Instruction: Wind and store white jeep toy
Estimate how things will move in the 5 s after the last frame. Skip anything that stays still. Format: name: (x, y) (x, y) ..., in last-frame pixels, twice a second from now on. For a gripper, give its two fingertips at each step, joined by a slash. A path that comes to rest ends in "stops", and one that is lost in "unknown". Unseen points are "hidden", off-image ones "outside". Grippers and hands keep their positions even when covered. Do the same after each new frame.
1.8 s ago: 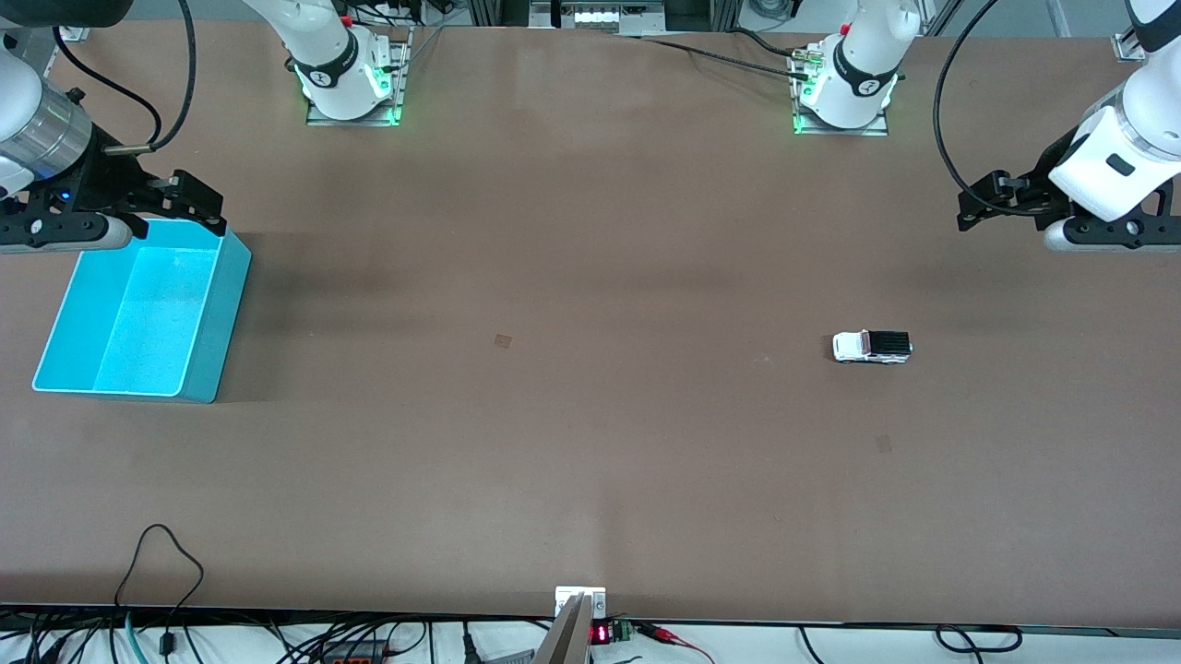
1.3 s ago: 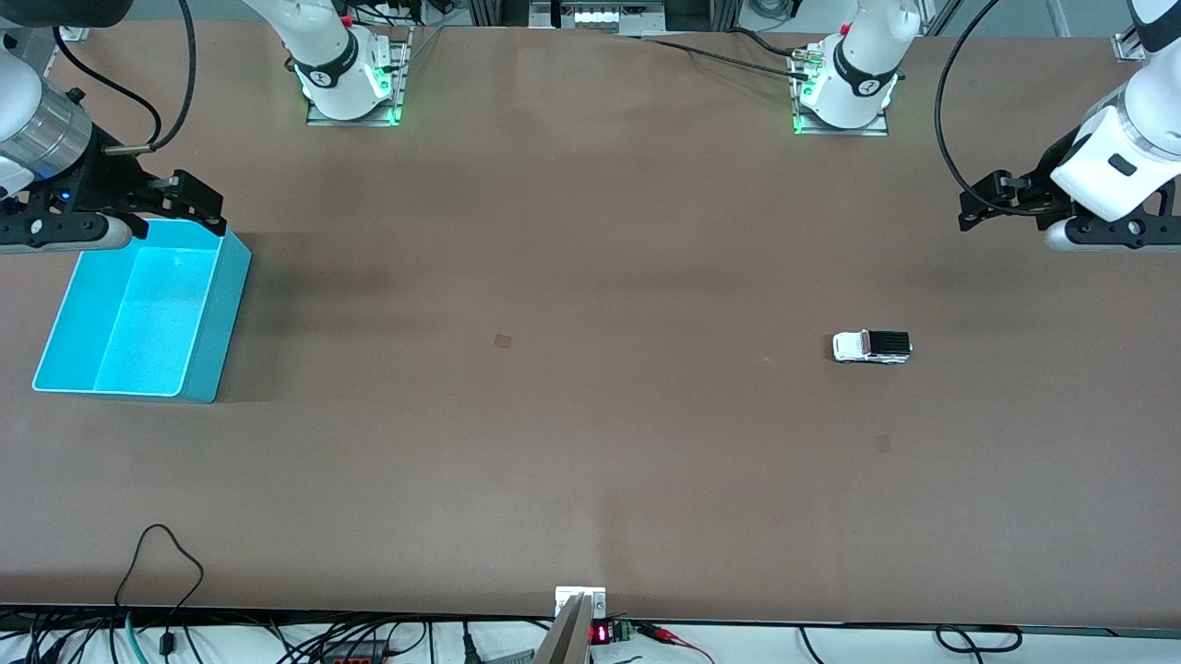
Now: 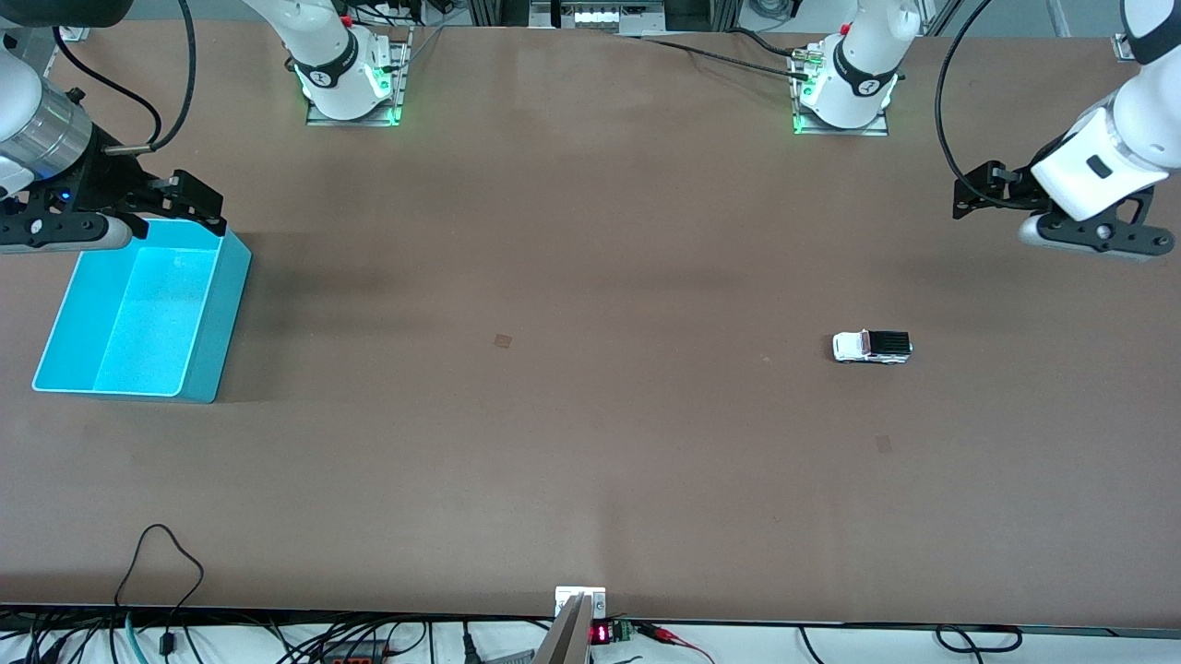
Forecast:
white jeep toy: (871, 347) (871, 347) (871, 347) (871, 347) (871, 347) (872, 347) (878, 346) (902, 347) (958, 352) (1006, 356) (1012, 355)
robot's left gripper: (958, 211)/(1028, 222) (948, 226)/(1005, 262) (931, 269)/(961, 320) (910, 306)/(924, 357) (883, 320)/(889, 366) (881, 330)/(882, 360) (884, 334)/(884, 358) (911, 334)/(911, 357) (989, 342)/(991, 365) (1018, 343)/(1022, 367) (1026, 343)/(1030, 367)

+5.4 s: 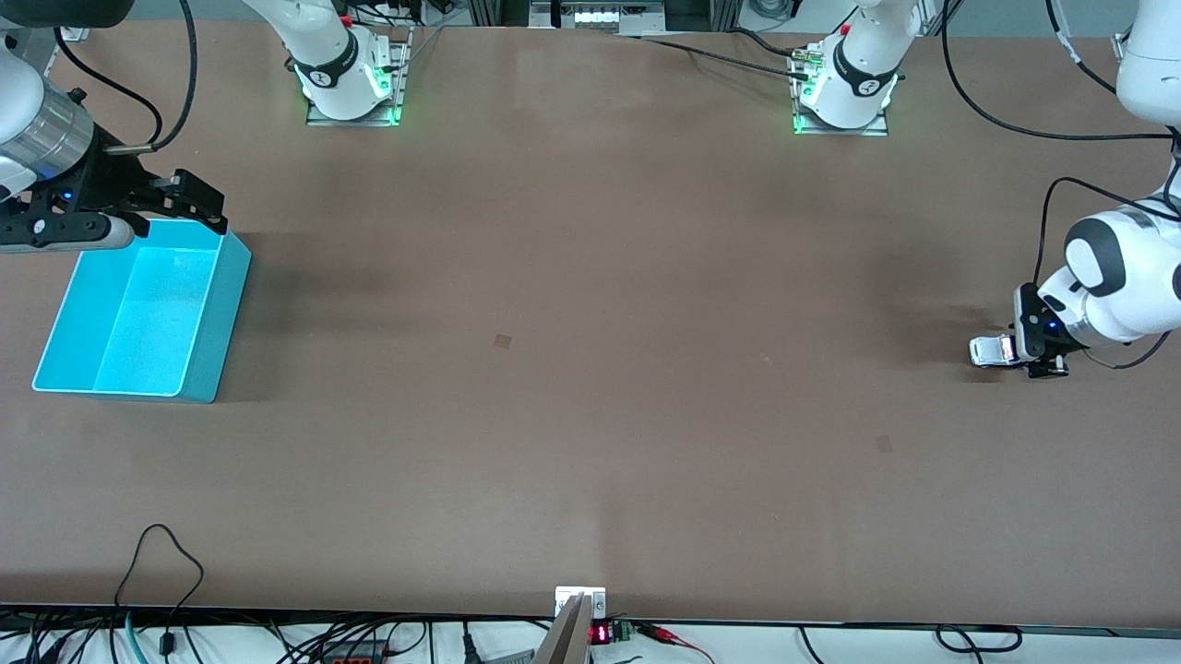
white jeep toy: (1009, 352) (981, 350) (886, 347) (763, 343) (596, 339) (420, 335) (329, 333) (294, 333) (264, 332) stops
robot's left gripper: (1014, 329)/(1018, 366) (1034, 321)/(1038, 372) (1022, 306)/(1034, 360) (988, 293)/(1013, 346) (949, 274)/(996, 320) (951, 251)/(1016, 285) (965, 250)/(1030, 281) (969, 251)/(1036, 281) (989, 244)/(1065, 257) (980, 245)/(1054, 246) (982, 245)/(1055, 246)
robot's right gripper: (150, 231)/(221, 228) (149, 228)/(220, 225) (149, 228)/(221, 225) (150, 228)/(221, 225) (150, 228)/(221, 225) (150, 228)/(221, 225) (150, 228)/(221, 225) (152, 228)/(222, 226) (166, 260)/(229, 233) (200, 317)/(230, 263) (242, 338)/(256, 289)

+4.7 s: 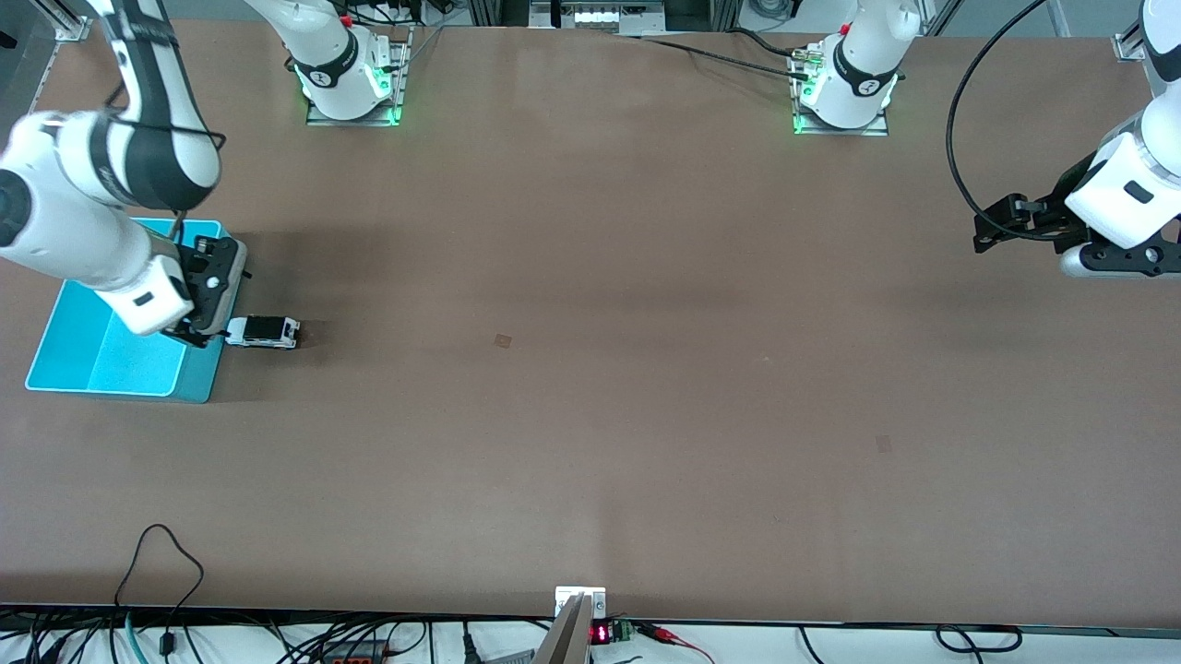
white jeep toy: (264, 332) (264, 332) (264, 332) (264, 332) (250, 351) (202, 349) (150, 313) (142, 297) (160, 290) stops
robot's left gripper: (980, 245)/(1053, 246) (993, 240)/(1067, 240) (999, 216)/(1073, 215) (1006, 208)/(1081, 207) (1017, 206)/(1092, 204) (1031, 193)/(1107, 189) (1035, 192)/(1111, 188) (1034, 192)/(1110, 188) (1031, 197)/(1106, 193) (1024, 188)/(1100, 184) (1019, 176)/(1096, 174)
robot's right gripper: (224, 331)/(243, 278) (251, 337)/(265, 290) (255, 349)/(268, 305) (260, 341)/(268, 316) (245, 368)/(254, 344) (189, 368)/(210, 343) (129, 314)/(159, 307) (128, 295)/(157, 298) (150, 287)/(175, 290) (137, 288)/(177, 291) (83, 289)/(141, 286)

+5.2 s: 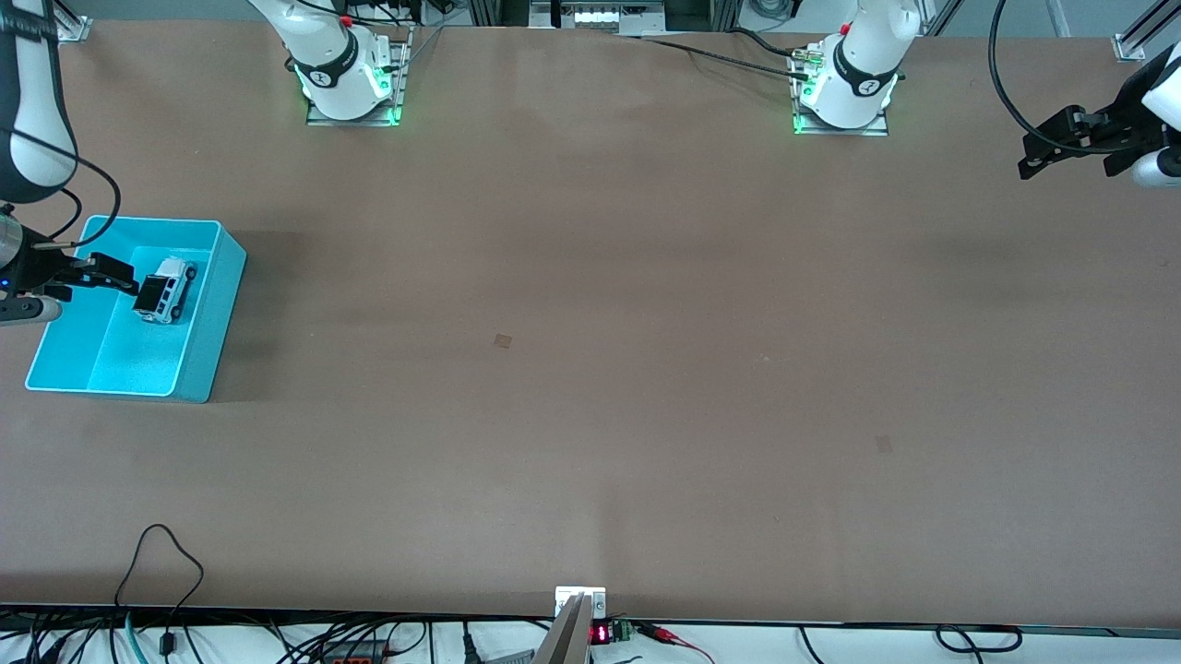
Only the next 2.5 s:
robot's right gripper: (73, 295)/(134, 289) (90, 299)/(154, 287) (130, 275)/(195, 271) (108, 240)/(176, 238) (65, 198)/(139, 201) (53, 224)/(128, 228)

